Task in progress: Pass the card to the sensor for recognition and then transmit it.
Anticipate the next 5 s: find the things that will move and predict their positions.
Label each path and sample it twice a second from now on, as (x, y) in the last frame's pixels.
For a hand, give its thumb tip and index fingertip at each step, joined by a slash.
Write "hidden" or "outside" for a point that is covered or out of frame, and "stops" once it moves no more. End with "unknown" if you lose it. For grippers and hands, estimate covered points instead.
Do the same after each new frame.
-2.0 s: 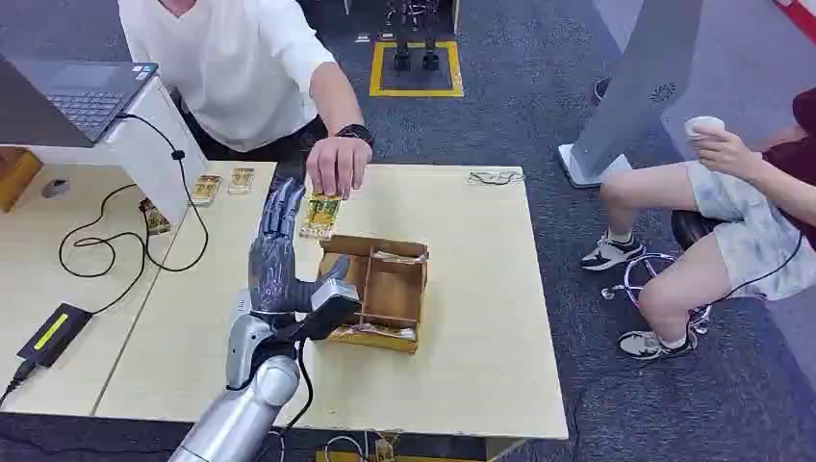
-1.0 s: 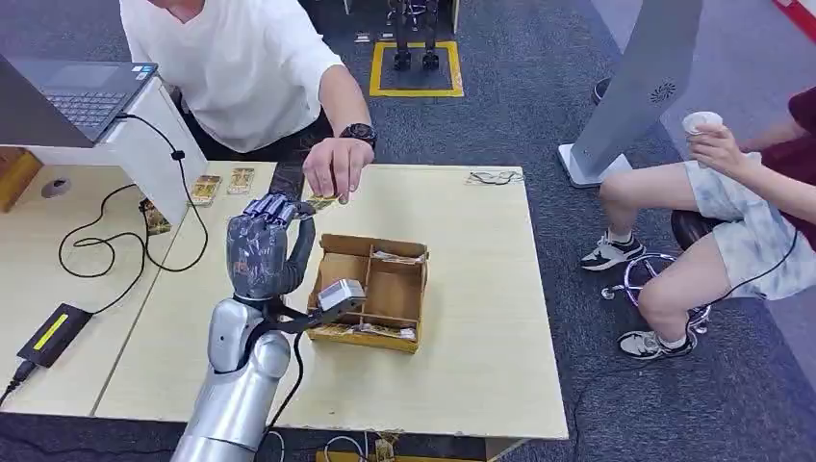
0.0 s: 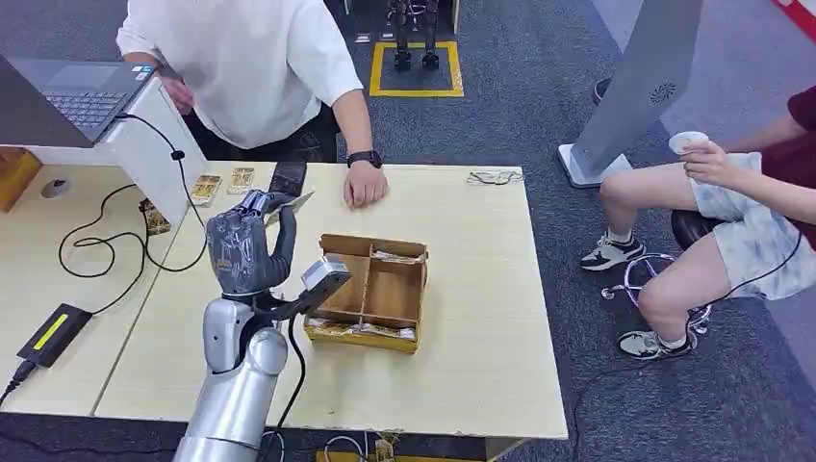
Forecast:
yellow printed card: (288, 208) (283, 221) (272, 245) (259, 267) (250, 279) (247, 284) (246, 285) (246, 286) hidden hidden hidden
white handheld controller: (692, 147) (675, 181) (667, 204) (659, 223) (658, 228) (659, 226) (660, 222) (662, 220) (660, 222) (657, 226) (653, 229)
five-fingered robot hand: (286, 208)/(288, 198) (283, 218)/(278, 208) (276, 242)/(272, 231) (266, 264)/(262, 253) (255, 277)/(252, 265) (252, 282)/(250, 270) (251, 284)/(249, 273) (251, 282)/(248, 271) (247, 276)/(245, 265) (247, 278)/(245, 268) (256, 286)/(254, 276)
human hand with wristwatch: (347, 195)/(349, 207) (347, 195)/(351, 207) (347, 194)/(351, 205) (347, 193)/(352, 204) (327, 200)/(332, 214) (295, 226)/(293, 242) (286, 260)/(272, 279) (286, 265)/(276, 283) (274, 243)/(289, 266) (250, 240)/(281, 267) (261, 255)/(284, 275)
human hand on the left: (189, 94)/(189, 110) outside outside outside outside outside (186, 115)/(196, 128) (188, 117)/(197, 129) stops
human hand of operator on the right: (687, 144)/(680, 156) (671, 176)/(664, 186) (665, 197)/(659, 210) (658, 214)/(651, 227) (657, 218)/(650, 232) (658, 215)/(651, 230) (661, 210)/(653, 226) (663, 207)/(655, 223) (661, 210)/(654, 225) (658, 215)/(651, 230) (654, 218)/(649, 232)

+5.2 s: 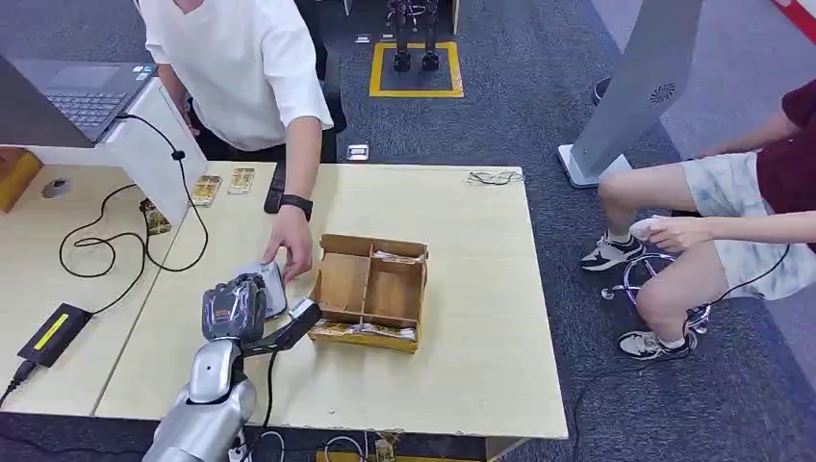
yellow printed card: hidden hidden hidden (284, 232) (285, 207) (267, 174) (233, 179) (206, 184) (208, 183) (205, 190) (205, 190)
white handheld controller: (651, 230) (660, 207) (689, 148) (701, 121) (702, 118) (701, 119) (740, 127) (772, 136) (777, 143) (771, 151) (754, 157)
five-fingered robot hand: (260, 290)/(258, 280) (261, 291)/(259, 281) (268, 269)/(264, 258) (283, 232)/(281, 221) (298, 224)/(299, 211) (320, 227)/(318, 211) (327, 243)/(304, 196) (333, 260)/(294, 189) (334, 285)/(296, 217) (343, 309)/(315, 244) (351, 314)/(331, 265)
human hand with wristwatch: (265, 262)/(286, 278) (265, 262)/(284, 277) (266, 256)/(285, 272) (281, 236)/(291, 249) (297, 196)/(292, 207) (277, 156)/(273, 162) (242, 160)/(238, 168) (214, 163)/(211, 174) (214, 163)/(214, 175) (240, 172)/(241, 184) (233, 174)/(238, 187)
human hand of operator on the right: (653, 219)/(648, 234) (664, 198)/(657, 212) (687, 142)/(678, 153) (697, 115)/(689, 127) (697, 112)/(688, 125) (695, 112)/(686, 126) (732, 122)/(723, 136) (764, 130)/(753, 144) (770, 138)/(759, 151) (764, 147)/(753, 158) (746, 152)/(737, 163)

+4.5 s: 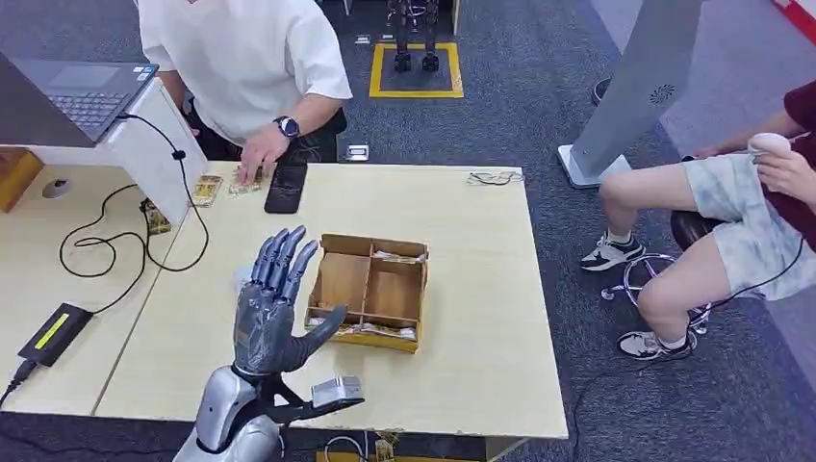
white handheld controller: (771, 151) (754, 157) (736, 163) (718, 170) (712, 169) (706, 168) (699, 163) (691, 157) (685, 153) stops
five-fingered robot hand: (343, 309)/(315, 244) (351, 314)/(331, 265) (358, 319)/(347, 285) (366, 324)/(363, 306) (370, 341)/(373, 301) (374, 357)/(383, 295) (377, 346)/(384, 282) (380, 334)/(386, 268) (383, 325)/(389, 259) (385, 323)/(391, 271) (386, 321)/(389, 299)
human hand with wristwatch: (240, 172)/(241, 184) (233, 174)/(238, 187) (227, 176)/(234, 190) stops
human hand of operator on the right: (764, 147)/(753, 158) (746, 152)/(737, 163) (729, 158)/(720, 168) (711, 163)/(704, 174) (706, 163)/(699, 174) (700, 162)/(694, 174) (692, 157)/(685, 168) (685, 151)/(677, 162) stops

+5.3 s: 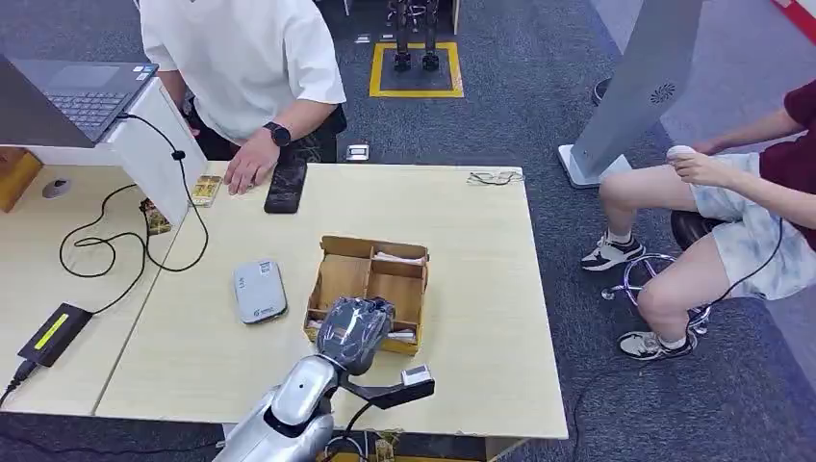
yellow printed card: hidden hidden (381, 310) (381, 283) (381, 282) (375, 240) (366, 205) (360, 201) (359, 202) (267, 177) (245, 176)
white handheld controller: (685, 160) (704, 137) (717, 131) (718, 131) (686, 115) (654, 94) (630, 93) (631, 91) (638, 85) (667, 88) (725, 108)
five-fingered robot hand: (386, 325)/(390, 311) (388, 327)/(390, 313) (388, 311)/(386, 297) (380, 280)/(377, 268) (380, 278)/(379, 267) (374, 235)/(374, 223) (362, 197)/(360, 182) (357, 194)/(353, 181) (358, 205)/(355, 175) (376, 205)/(353, 150) (363, 217)/(340, 148)
human hand with wristwatch: (224, 180)/(231, 193) (224, 180)/(231, 193) (228, 163)/(232, 176) (293, 151)/(294, 163) (347, 172)/(335, 211) (358, 176)/(348, 211) (370, 185)/(357, 204) (366, 189)/(356, 203) (367, 193)/(356, 205) (262, 168)/(266, 179) (236, 173)/(239, 189)
human hand of operator on the right: (680, 154)/(672, 163) (697, 133)/(689, 144) (709, 125)/(700, 137) (710, 126)/(701, 138) (678, 108)/(671, 120) (648, 88)/(639, 101) (625, 87)/(617, 98) (626, 84)/(618, 96) (634, 78)/(624, 89) (662, 80)/(653, 91) (719, 99)/(709, 111)

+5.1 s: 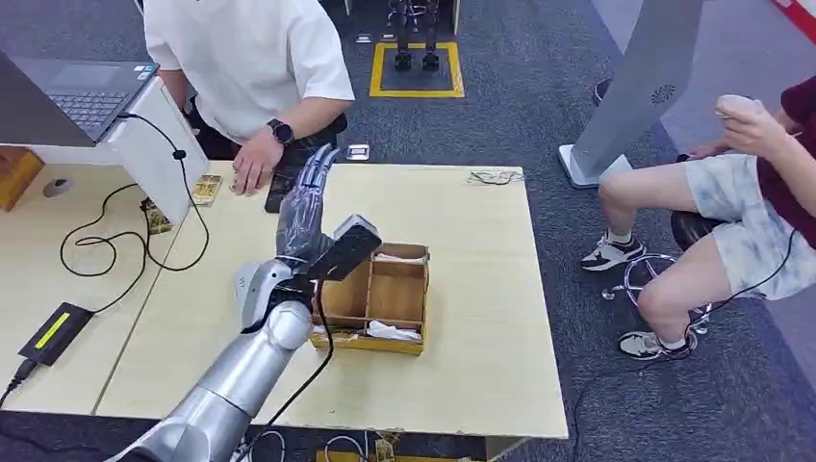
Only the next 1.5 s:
yellow printed card: (205, 190) (205, 185) (264, 186) (353, 202)
white handheld controller: (738, 112) (774, 133) (792, 149) (793, 154)
five-fingered robot hand: (358, 221)/(337, 149) (350, 248)/(312, 169) (336, 275)/(292, 198) (328, 296)/(281, 221)
human hand with wristwatch: (236, 176)/(238, 193) (209, 169)/(209, 185) (272, 165)/(268, 185) (369, 176)/(357, 204)
human hand of operator on the right: (732, 103)/(722, 116) (766, 125)/(755, 137) (783, 140)/(772, 153) (784, 145)/(774, 158)

